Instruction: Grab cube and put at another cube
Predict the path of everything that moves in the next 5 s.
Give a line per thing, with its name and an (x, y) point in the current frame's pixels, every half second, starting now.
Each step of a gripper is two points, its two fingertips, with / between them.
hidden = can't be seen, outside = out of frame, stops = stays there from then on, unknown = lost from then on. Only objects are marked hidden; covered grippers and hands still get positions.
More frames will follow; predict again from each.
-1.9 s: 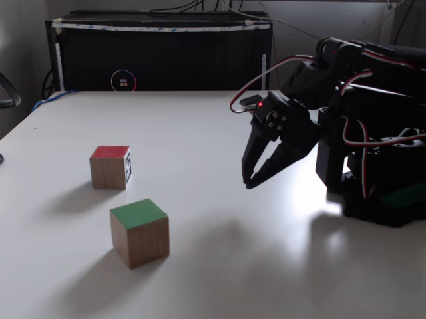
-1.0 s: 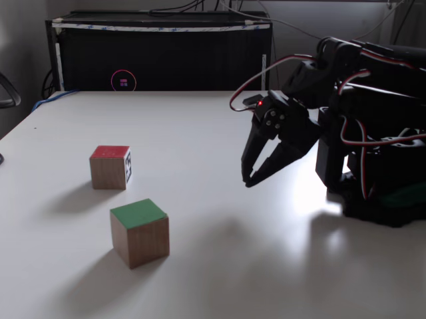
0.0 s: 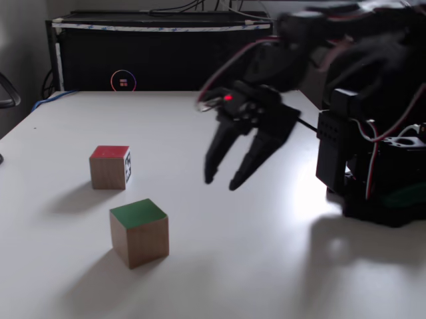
green-topped wooden cube: (140, 233) (140, 233) (140, 233) (140, 233) (140, 233) (140, 233) (140, 233) (136, 229) (128, 210) (116, 157) (121, 130)
gripper: (229, 191)/(211, 186) (213, 189)/(182, 185) (218, 189)/(176, 189) (198, 180)/(145, 181) (174, 189)/(113, 201) (169, 223)/(107, 242) (164, 236)/(103, 259) (154, 241)/(108, 257) (145, 227)/(106, 238) (129, 168)/(92, 170) (137, 142)/(105, 141)

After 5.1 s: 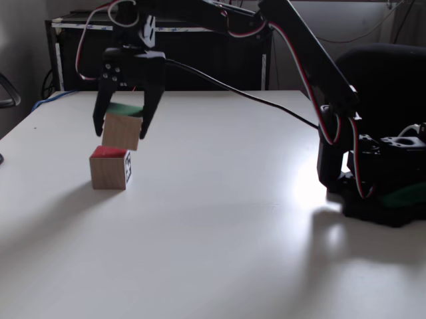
green-topped wooden cube: (123, 126) (121, 121) (117, 118) (115, 119) (114, 127) (112, 133) stops
gripper: (138, 139)/(106, 138) (137, 135)/(105, 133) (131, 129)/(99, 125) (131, 133)/(99, 129) (128, 141)/(97, 137) (130, 145)/(98, 143) (130, 144)/(87, 141) (142, 121)/(90, 114) (193, 149)/(138, 135) (210, 190)/(187, 180) (215, 197)/(214, 197)

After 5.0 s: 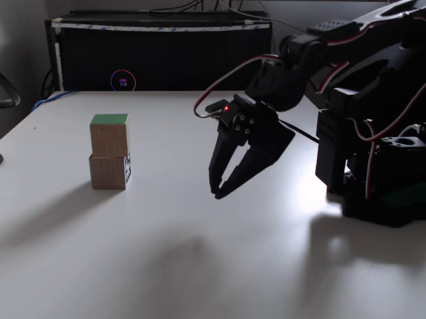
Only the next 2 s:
gripper: (215, 197)/(214, 197) (229, 185)/(229, 185) (251, 197)/(251, 197) stops

